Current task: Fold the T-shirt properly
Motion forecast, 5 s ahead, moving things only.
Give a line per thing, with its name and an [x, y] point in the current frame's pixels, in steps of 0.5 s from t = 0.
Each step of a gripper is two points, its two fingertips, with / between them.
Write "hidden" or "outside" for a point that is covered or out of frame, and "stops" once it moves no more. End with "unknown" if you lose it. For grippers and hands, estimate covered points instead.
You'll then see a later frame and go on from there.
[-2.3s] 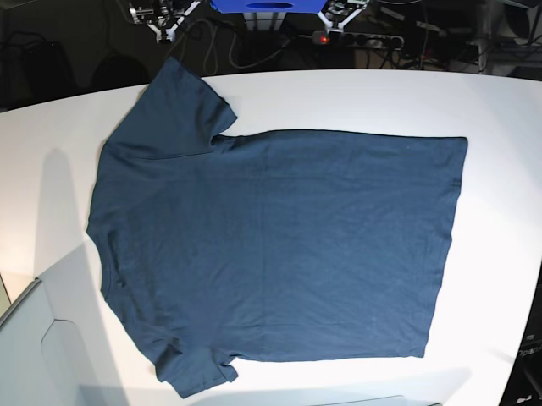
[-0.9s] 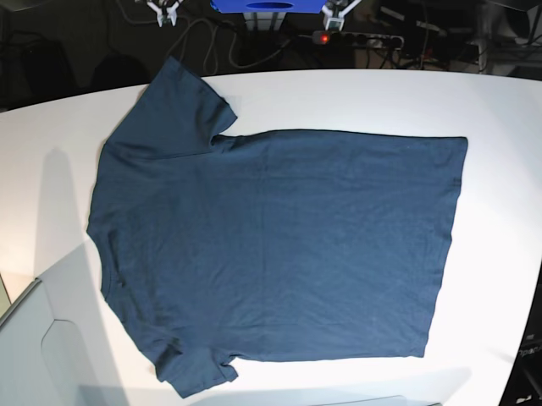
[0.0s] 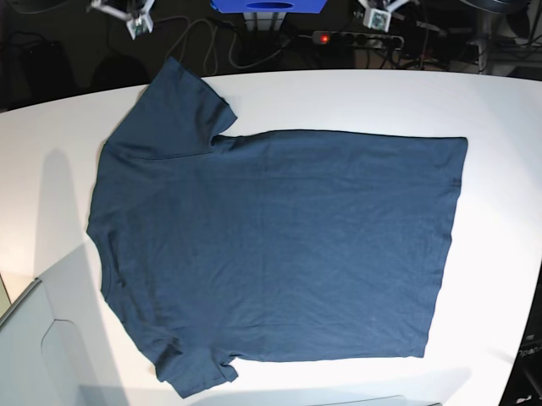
dark blue T-shirt: [265, 236] [265, 236] [265, 236] [265, 236] [265, 236] [265, 236] [265, 236] [265, 236] [265, 234] [260, 227] [256, 219]
robot's left gripper: [364, 20]/[364, 20] [399, 69]/[381, 66] [467, 134]/[439, 140] [486, 126]/[468, 138] [483, 133]/[466, 146] [464, 142]/[457, 146] [461, 145]/[460, 145] [456, 140]/[456, 140] [457, 137]/[456, 137] [449, 125]/[449, 125] [445, 104]/[444, 105]
robot's right gripper: [139, 19]/[138, 20] [132, 68]/[104, 76] [140, 75]/[107, 84] [139, 77]/[106, 86] [138, 76]/[105, 85] [138, 78]/[105, 86] [152, 86]/[118, 95] [171, 95]/[138, 106] [160, 98]/[152, 102] [129, 104]/[128, 104] [116, 97]/[115, 98]

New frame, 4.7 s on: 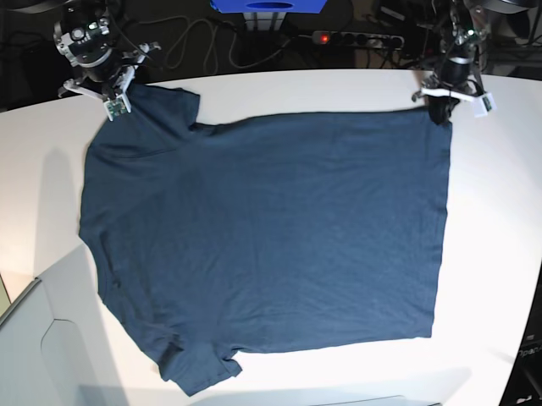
dark blue T-shirt: [257, 223] [256, 216] [258, 227] [261, 244] [267, 266] [268, 271] stops
robot's left gripper: [448, 117]/[447, 117] [445, 99]/[444, 100] [461, 128]/[460, 128] [464, 173]/[463, 173] [461, 217]/[460, 218] [455, 234]/[455, 235] [462, 237]/[449, 246] [466, 198]/[447, 210] [467, 193]/[448, 206] [463, 189]/[450, 199] [455, 192]/[454, 192]
robot's right gripper: [117, 104]/[116, 104] [119, 103]/[118, 103] [118, 156]/[117, 156] [113, 232]/[112, 233] [115, 285]/[114, 285] [120, 290]/[119, 291] [131, 286]/[104, 293] [124, 247]/[95, 257] [99, 235]/[69, 242] [84, 236]/[54, 242] [91, 225]/[64, 231]

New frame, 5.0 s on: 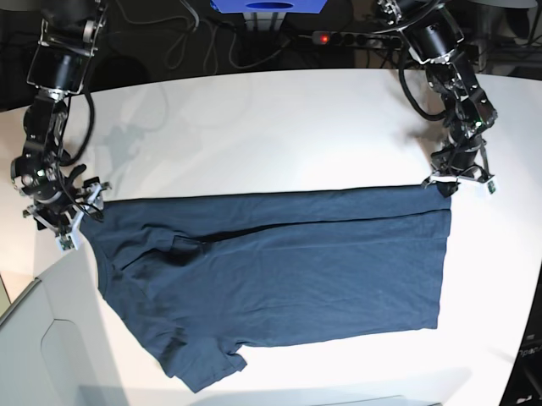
dark blue T-shirt: [268, 271] [268, 271] [266, 267] [262, 257] [262, 257] [262, 256] [254, 228] [252, 185] [254, 173] stops
robot's left gripper: [455, 192]/[454, 192] [455, 191]/[454, 191] [456, 185]/[455, 186] [476, 201]/[475, 202] [484, 236]/[483, 236] [482, 231]/[481, 231] [469, 163]/[468, 164] [473, 105]/[472, 106] [463, 82]/[462, 83] [467, 82]/[466, 83] [479, 79]/[466, 88]
robot's right gripper: [91, 225]/[64, 231] [97, 224]/[71, 228] [93, 217]/[90, 217] [78, 217]/[76, 218] [62, 284]/[59, 285] [65, 273]/[62, 274] [67, 182]/[64, 183] [67, 135]/[64, 137] [71, 128]/[68, 129] [73, 123]/[71, 125] [69, 124]/[44, 135]

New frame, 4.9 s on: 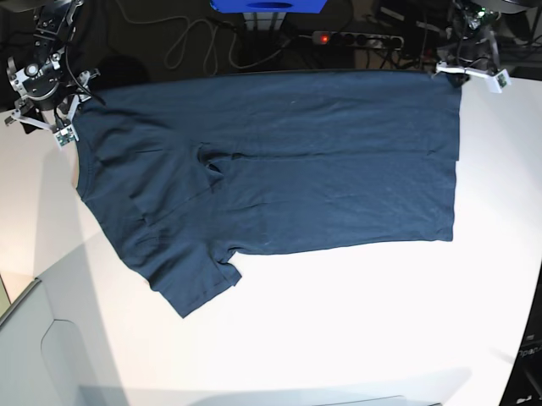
robot's left gripper: [471, 75]/[465, 79] [492, 94]/[473, 106] [510, 214]/[490, 226] [467, 233]/[447, 241] [461, 238]/[449, 242] [455, 240]/[454, 240] [455, 239]/[454, 240] [455, 239]/[454, 240] [455, 239]/[454, 239] [464, 243]/[463, 243] [474, 216]/[473, 216]
robot's right gripper: [69, 120]/[44, 132] [63, 158]/[37, 169] [84, 194]/[57, 207] [82, 193]/[56, 206] [82, 200]/[55, 213] [117, 255]/[93, 267] [151, 267]/[129, 276] [137, 272]/[114, 277] [128, 266]/[115, 268] [112, 264]/[111, 265] [87, 241]/[85, 242]

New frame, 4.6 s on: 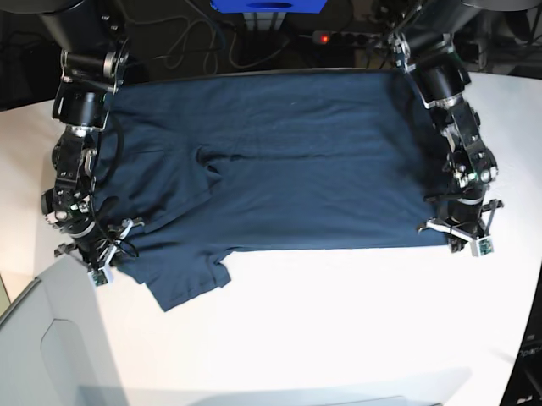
dark blue T-shirt: [259, 171] [259, 159] [259, 148] [258, 139] [258, 139] [258, 139] [258, 139] [258, 139] [258, 139] [256, 140] [260, 133]
robot's left gripper: [467, 247]/[465, 248] [477, 203]/[476, 203] [470, 167]/[467, 169] [475, 161]/[461, 169] [471, 168]/[467, 170] [468, 168]/[468, 168] [465, 166]/[465, 166] [466, 166]/[466, 166] [466, 166]/[466, 166] [467, 168]/[466, 168] [472, 176]/[471, 176]
robot's right gripper: [111, 268]/[109, 269] [89, 231]/[87, 232] [104, 190]/[94, 194] [111, 188]/[82, 203] [110, 194]/[80, 210] [106, 213]/[76, 228] [122, 236]/[94, 250] [151, 233]/[125, 246] [147, 239]/[143, 241] [113, 245]/[112, 246] [88, 190]/[88, 190]

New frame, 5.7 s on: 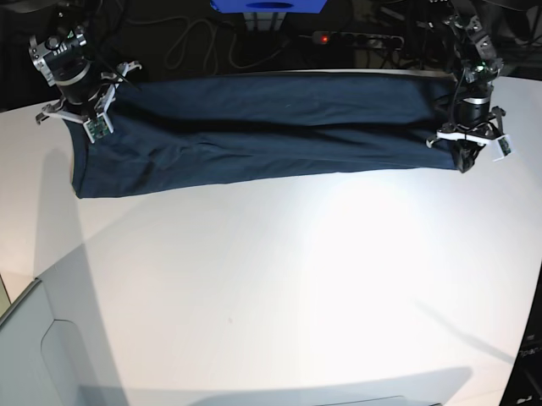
dark blue T-shirt: [259, 129] [268, 133] [268, 136] [264, 133] [262, 131] stops
robot's left gripper: [474, 170]/[473, 170] [485, 208]/[485, 209] [486, 232]/[486, 232] [476, 178]/[475, 178] [484, 155]/[484, 156] [489, 140]/[489, 140] [475, 122]/[475, 122] [476, 129]/[476, 129] [476, 130]/[476, 130] [475, 126]/[475, 126] [475, 125]/[475, 126]
robot's right gripper: [99, 133]/[98, 133] [102, 147]/[101, 148] [104, 150]/[103, 150] [94, 144]/[93, 144] [96, 135]/[96, 136] [95, 136]/[94, 137] [93, 138]/[92, 138] [107, 115]/[107, 115] [104, 119]/[103, 119] [105, 113]/[85, 121] [106, 121]/[79, 131]

